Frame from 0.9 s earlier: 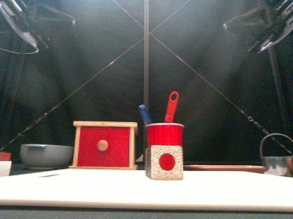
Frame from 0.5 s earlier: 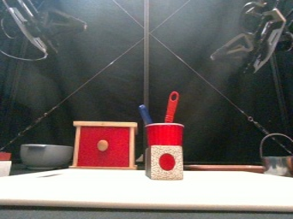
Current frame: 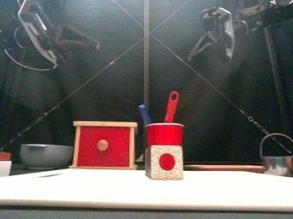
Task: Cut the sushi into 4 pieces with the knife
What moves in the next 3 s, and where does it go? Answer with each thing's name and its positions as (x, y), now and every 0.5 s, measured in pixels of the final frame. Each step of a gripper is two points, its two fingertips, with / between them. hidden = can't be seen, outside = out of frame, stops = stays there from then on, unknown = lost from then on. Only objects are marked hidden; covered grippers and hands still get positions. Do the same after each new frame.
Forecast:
robot's left gripper: (88, 43)/(88, 42) (89, 44)/(89, 44) (89, 45)/(89, 45) (87, 49)/(87, 49) (84, 53)/(84, 53) (83, 56)/(83, 56) (82, 56)/(82, 56)
robot's right gripper: (192, 55)/(192, 56) (180, 51)/(185, 65) (168, 65)/(175, 79) (162, 82)/(170, 96) (161, 94)/(170, 107) (165, 104)/(173, 115) (168, 109)/(174, 117)

